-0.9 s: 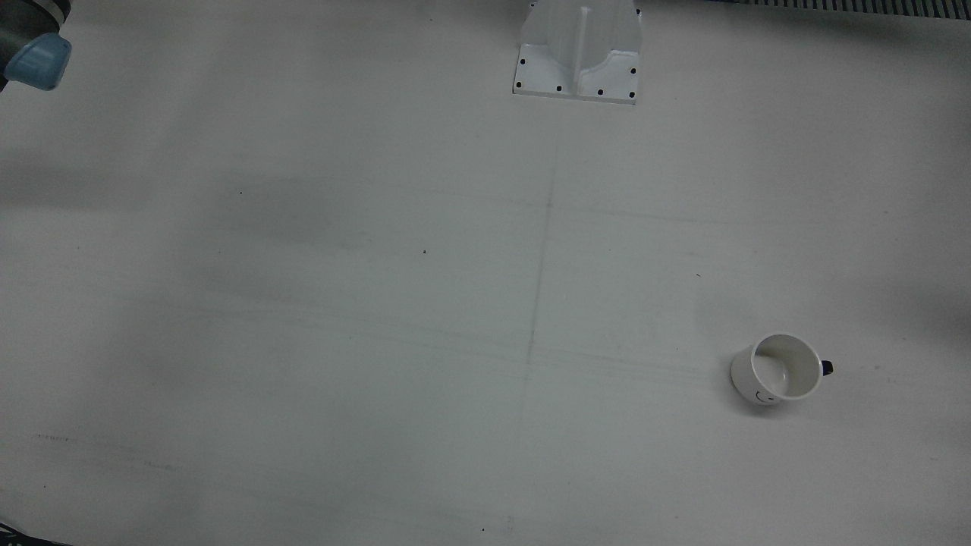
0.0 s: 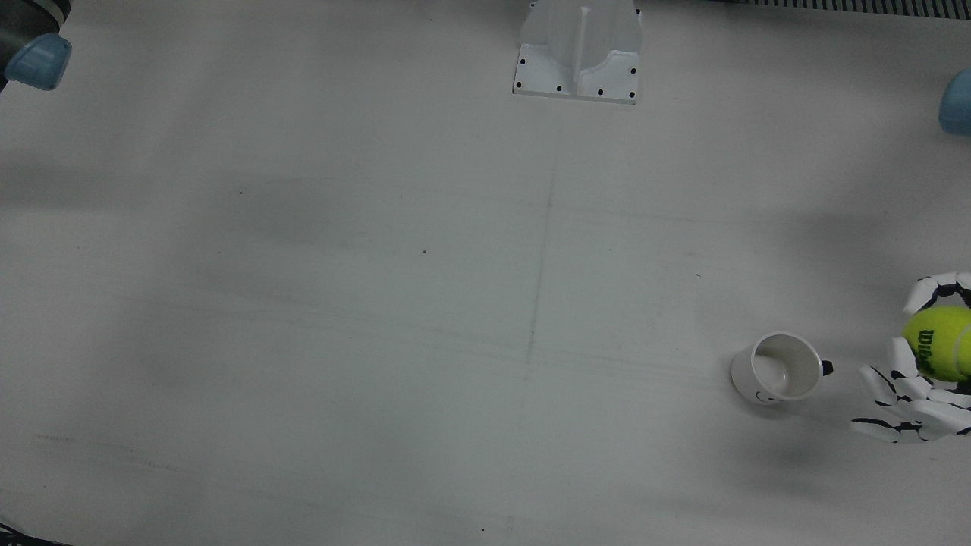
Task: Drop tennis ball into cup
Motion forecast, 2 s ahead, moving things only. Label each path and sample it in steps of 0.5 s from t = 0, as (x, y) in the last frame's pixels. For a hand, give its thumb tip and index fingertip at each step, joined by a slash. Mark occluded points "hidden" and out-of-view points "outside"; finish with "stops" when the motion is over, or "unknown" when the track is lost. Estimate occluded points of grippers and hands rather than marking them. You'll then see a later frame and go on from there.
yellow-green tennis ball: (944, 343) (926, 337) (909, 331) (878, 332) (804, 356)
white and black robot hand: (907, 311)/(898, 341) (886, 305)/(881, 335) (865, 299)/(863, 329) (842, 295)/(838, 333) (818, 300)/(787, 371)

